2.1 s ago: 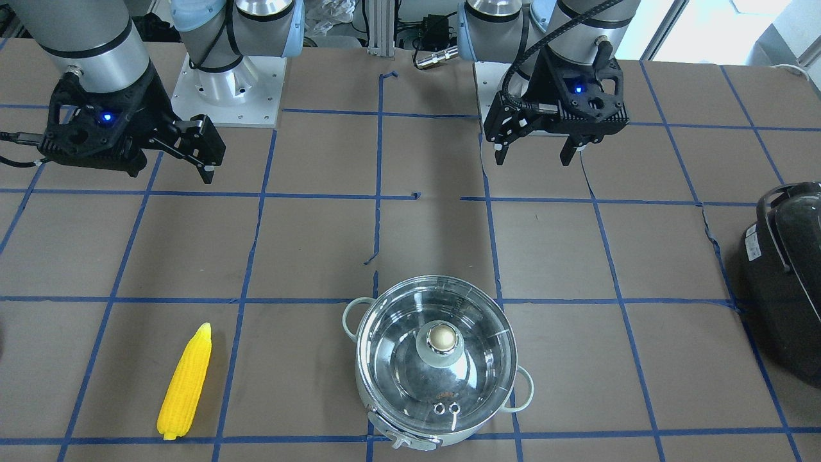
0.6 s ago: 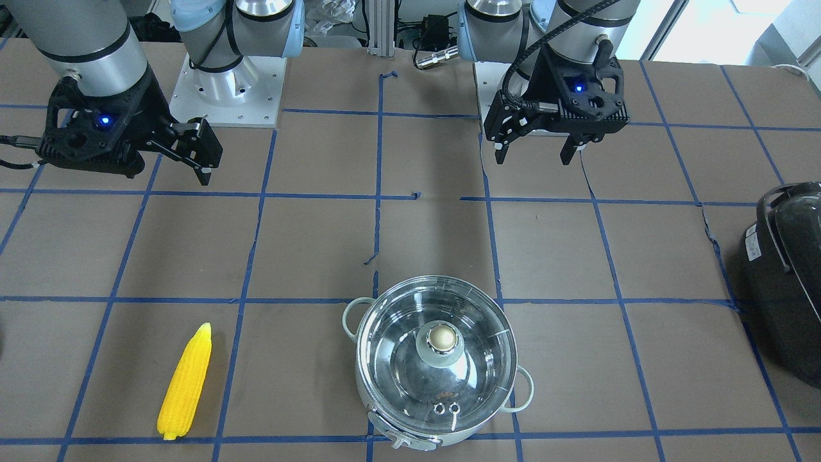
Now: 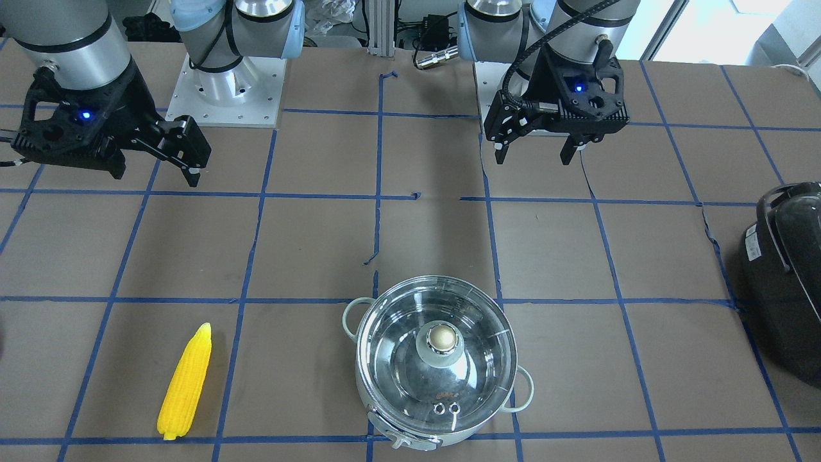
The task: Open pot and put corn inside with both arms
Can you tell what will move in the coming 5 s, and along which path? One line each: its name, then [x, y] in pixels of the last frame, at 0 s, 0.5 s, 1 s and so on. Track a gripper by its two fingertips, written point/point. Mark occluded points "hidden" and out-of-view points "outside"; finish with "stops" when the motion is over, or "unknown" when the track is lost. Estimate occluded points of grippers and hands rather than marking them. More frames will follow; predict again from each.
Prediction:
yellow corn cob: [185, 381] [185, 381] [185, 381] [185, 381] [185, 381] [185, 381] [185, 381] [185, 381] [177, 387] [170, 394] [198, 393]
glass pot lid with knob: [437, 353] [437, 353] [437, 353] [437, 353] [437, 353] [437, 353] [437, 353] [437, 353] [437, 353] [437, 353] [470, 350]
robot's left gripper: [559, 163]/[500, 162] [559, 163]/[500, 162] [560, 163]/[500, 162] [558, 165]/[498, 164] [559, 173]/[498, 171] [556, 241]/[494, 240] [516, 318]/[454, 319] [486, 349]/[424, 350] [478, 354]/[417, 354] [470, 349]/[415, 349] [457, 345]/[425, 344]
robot's right gripper: [194, 183]/[125, 176] [196, 176]/[127, 169] [201, 176]/[132, 169] [202, 190]/[133, 184] [211, 261]/[148, 253] [204, 335]/[147, 326] [197, 369]/[146, 357] [214, 381]/[167, 371] [209, 394]/[169, 386] [189, 405]/[165, 401] [193, 407]/[166, 404]

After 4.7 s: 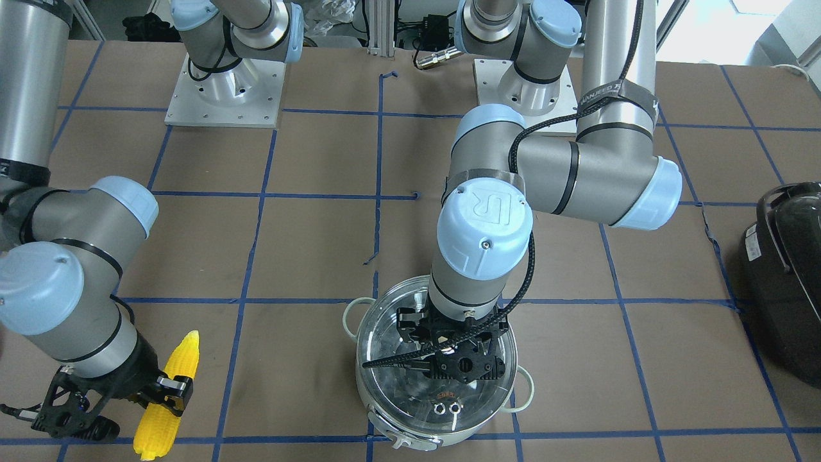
yellow corn cob: [167, 397] [228, 390] [288, 383] [347, 379] [402, 376] [443, 373] [439, 366] [435, 364] [430, 364] stops
glass pot lid with knob: [437, 353] [502, 346] [566, 340] [607, 330] [624, 317] [635, 307] [629, 310] stops
robot's left gripper: [465, 346]/[420, 346] [460, 344]/[426, 343] [570, 337]/[537, 342] [653, 318]/[626, 322] [657, 303]/[635, 307] [651, 304]/[628, 305] [645, 305]/[620, 303] [649, 304]/[625, 302] [645, 302]/[621, 300] [660, 293]/[615, 288] [661, 243]/[604, 242]
robot's right gripper: [183, 409]/[157, 404] [211, 406]/[186, 404] [277, 392]/[254, 392] [381, 368]/[358, 369] [445, 368]/[422, 370] [477, 367]/[419, 373] [473, 349]/[406, 356] [351, 293]/[283, 288] [245, 224]/[177, 220] [241, 181]/[177, 177] [239, 179]/[174, 176]

